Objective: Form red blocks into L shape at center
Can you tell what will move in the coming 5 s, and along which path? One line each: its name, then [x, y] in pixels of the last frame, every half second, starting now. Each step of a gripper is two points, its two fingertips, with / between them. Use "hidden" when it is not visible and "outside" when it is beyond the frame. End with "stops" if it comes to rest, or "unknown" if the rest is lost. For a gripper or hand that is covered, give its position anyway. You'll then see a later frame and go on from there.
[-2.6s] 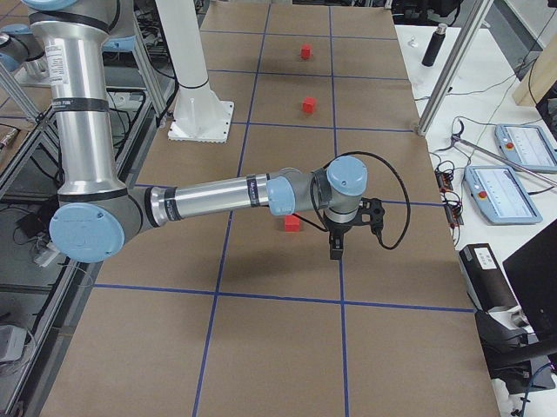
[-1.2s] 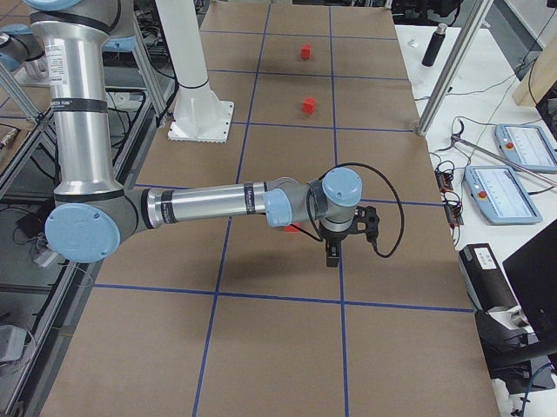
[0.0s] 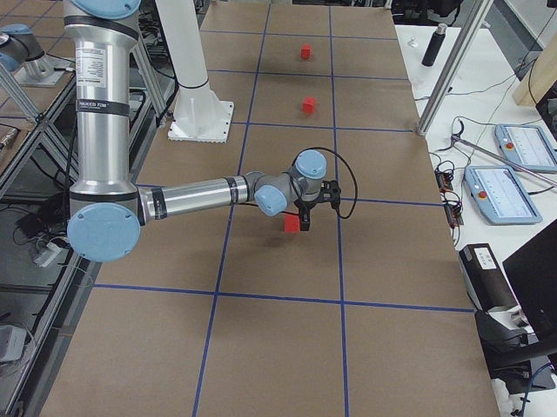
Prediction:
red block: [292, 223] [292, 223] [292, 223] [293, 213] [299, 175] [304, 137] [302, 127] [297, 122] stops
robot's right gripper: [301, 204]/[302, 227] [294, 206]/[295, 227] [290, 209]/[291, 228] [288, 216]/[289, 229] [301, 187]/[302, 199] [304, 131]/[303, 141] [299, 110]/[298, 119] [295, 114]/[294, 122] stops

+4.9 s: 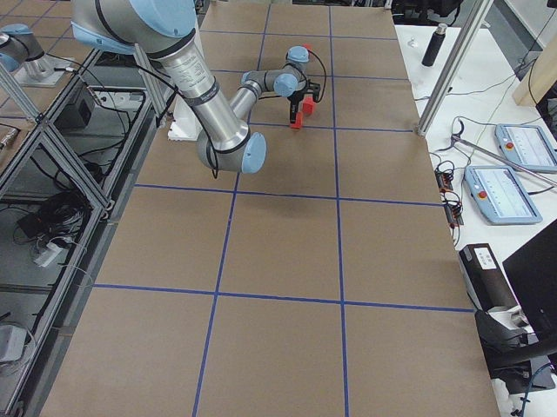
robot's left gripper: outside/[312, 1] outside/[312, 1] outside/[312, 1] outside/[313, 3] [313, 29]/[312, 32] [310, 66]/[308, 71] [310, 82]/[304, 90] [313, 88]/[306, 97] [315, 95]/[308, 105] [312, 98]/[306, 108] [316, 98]/[313, 104]
robot's right gripper: [294, 115]/[292, 123] [294, 115]/[292, 123] [294, 114]/[292, 125] [297, 104]/[295, 119] [309, 113]/[306, 130] [315, 139]/[314, 158] [315, 147]/[314, 166] [315, 149]/[314, 167] stops

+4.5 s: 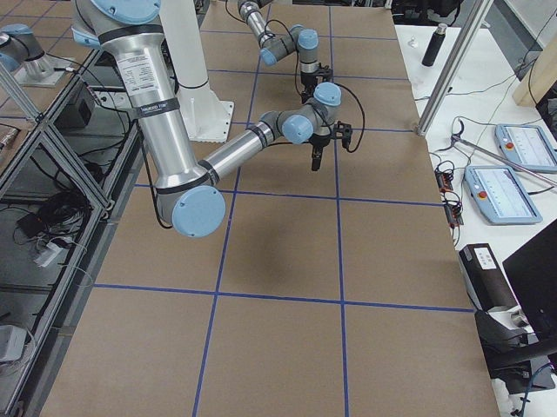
robot's left gripper: [312, 98]/[306, 108] [316, 98]/[312, 104] [321, 100]/[320, 107] [316, 113]/[316, 121] [313, 116]/[313, 124] [313, 116]/[313, 123] [312, 115]/[312, 123] [312, 116]/[312, 123] stops

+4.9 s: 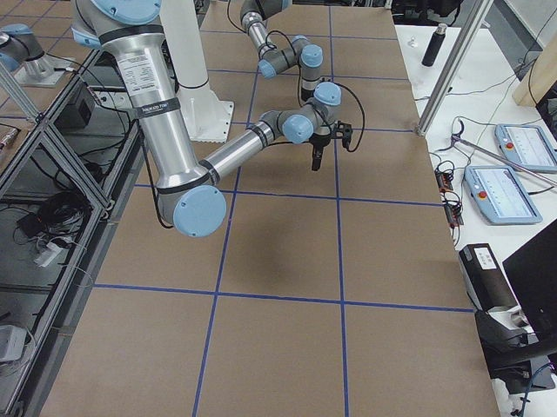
robot's left gripper: [308, 117]/[308, 124] [307, 116]/[307, 123] [304, 114]/[304, 121] [303, 114]/[302, 122] [302, 115]/[302, 122] [301, 115]/[301, 123] [300, 116]/[299, 123] [301, 111]/[300, 123] [305, 88]/[303, 100] [312, 51]/[307, 61] [314, 33]/[310, 43]

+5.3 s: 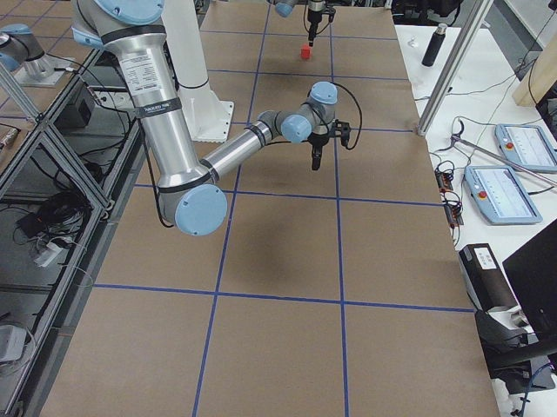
red block: [305, 52] [305, 52] [305, 52] [306, 52] [307, 50] [307, 58] [306, 81] [303, 94] [301, 102] stops
robot's left gripper: [312, 37]/[309, 45] [310, 40]/[308, 48] [309, 41]/[308, 49] [306, 44]/[305, 52] [305, 48]/[304, 53] [309, 49]/[308, 55] [306, 80]/[306, 87] [304, 93]/[304, 100] [298, 97]/[303, 104] [295, 99]/[305, 103] [296, 100]/[307, 102]
robot's right gripper: [316, 151]/[315, 169] [315, 150]/[314, 168] [314, 150]/[314, 168] [313, 150]/[313, 168] [313, 149]/[313, 167] [319, 153]/[318, 171] [325, 169]/[325, 188] [324, 178]/[324, 197] stops

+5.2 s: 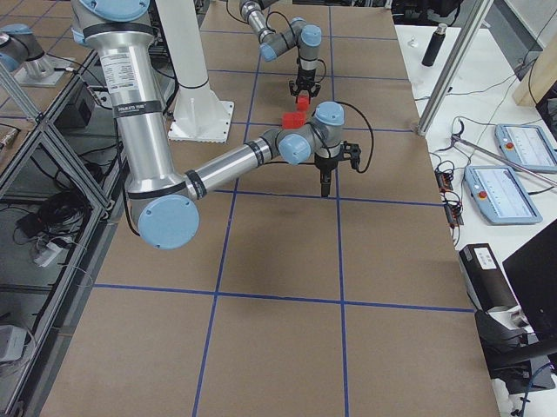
red block: [302, 103] [300, 107] [299, 108] [299, 109] [299, 110] [299, 110] [298, 111] stops
robot's left gripper: [296, 102]/[307, 102] [293, 105]/[304, 105] [292, 107]/[303, 107] [292, 108]/[303, 109] [293, 109]/[303, 109] [292, 109]/[303, 110] [291, 109]/[302, 110] [290, 110]/[301, 111] [290, 110]/[301, 111] [287, 108]/[305, 110] [286, 105]/[304, 108]

